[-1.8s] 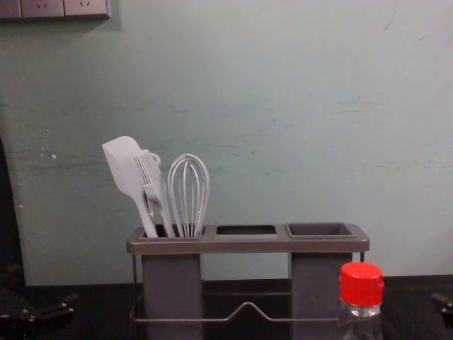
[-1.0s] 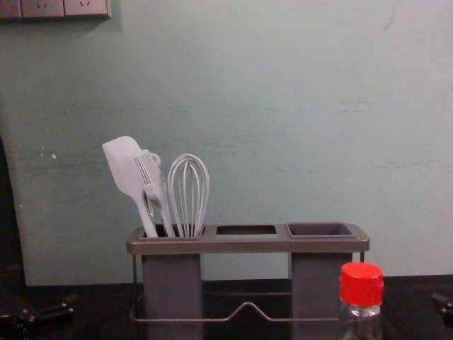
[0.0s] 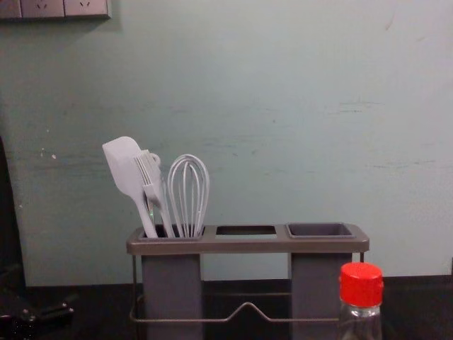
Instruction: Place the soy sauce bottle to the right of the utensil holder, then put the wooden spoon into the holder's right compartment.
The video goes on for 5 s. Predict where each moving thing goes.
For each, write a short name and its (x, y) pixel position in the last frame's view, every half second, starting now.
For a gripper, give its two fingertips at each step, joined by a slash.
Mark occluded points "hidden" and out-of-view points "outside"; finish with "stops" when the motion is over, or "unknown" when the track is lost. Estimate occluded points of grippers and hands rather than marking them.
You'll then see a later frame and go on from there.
soy sauce bottle with red cap: (361, 303) (361, 303) (361, 303) (361, 303) (361, 303) (361, 303) (363, 301) (377, 302) (437, 314) (446, 304) (432, 285)
robot's right gripper: outside outside (427, 337)/(431, 283) (371, 327)/(381, 275) (339, 309)/(355, 266) (337, 307)/(353, 267) (341, 296)/(349, 275) (351, 280)/(357, 264) (452, 243)/outside outside (424, 233)/(434, 223)

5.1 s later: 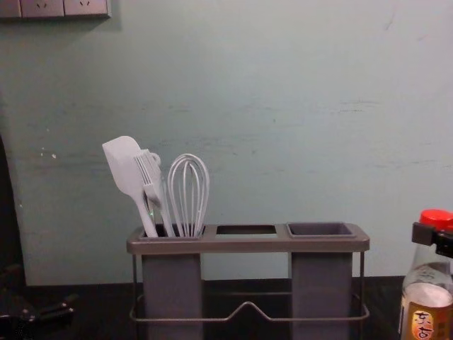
soy sauce bottle with red cap: (429, 280) (413, 279) (409, 282) stops
robot's right gripper: (417, 232)/(427, 222) (399, 229)/(410, 220) (389, 241)/(417, 219) (388, 241)/(416, 220) (399, 208)/(427, 189) (407, 167)/(433, 143) (327, 242)/(351, 205) outside outside outside outside

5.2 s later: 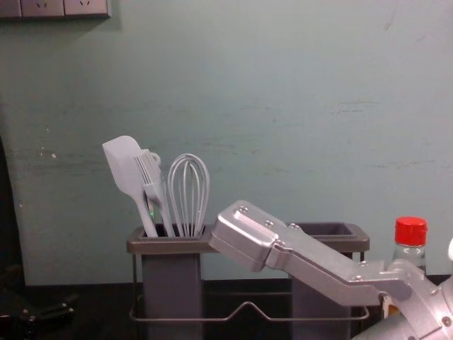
wooden spoon: hidden hidden hidden hidden (275, 271) (301, 142) (295, 100) (284, 120) (280, 147) (282, 174) (289, 193)
robot's right gripper: outside outside outside outside (206, 257)/(240, 216) (235, 86)/(268, 57) (240, 50)/(272, 24) (233, 75)/(264, 51) (229, 103)/(258, 79) (235, 133)/(264, 109) (250, 151)/(278, 124)

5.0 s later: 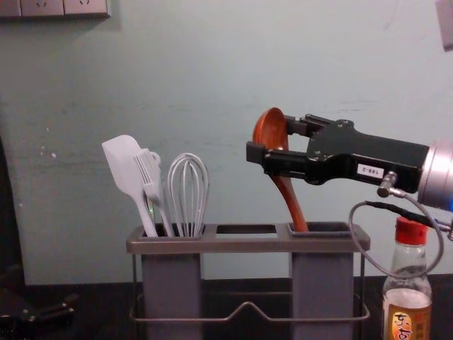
wooden spoon: (289, 193) (302, 206) (310, 224) (309, 234) (309, 234) (306, 235) (303, 236) stops
robot's right gripper: (250, 151)/(278, 124) (274, 164)/(302, 135) (286, 180)/(313, 152) (285, 192)/(312, 165) (285, 192)/(312, 165) (284, 195)/(316, 162) (285, 184)/(317, 151) (304, 136)/(343, 108) (394, 161)/(451, 132) outside (450, 331)/outside

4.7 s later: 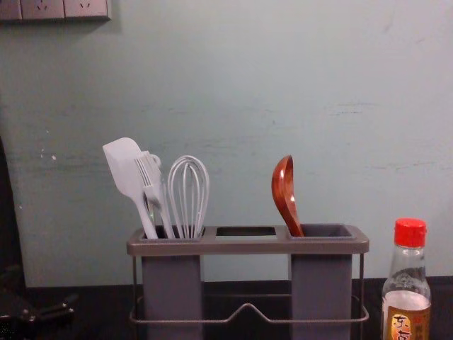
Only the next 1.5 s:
robot's right gripper: outside (444, 338)/outside outside outside

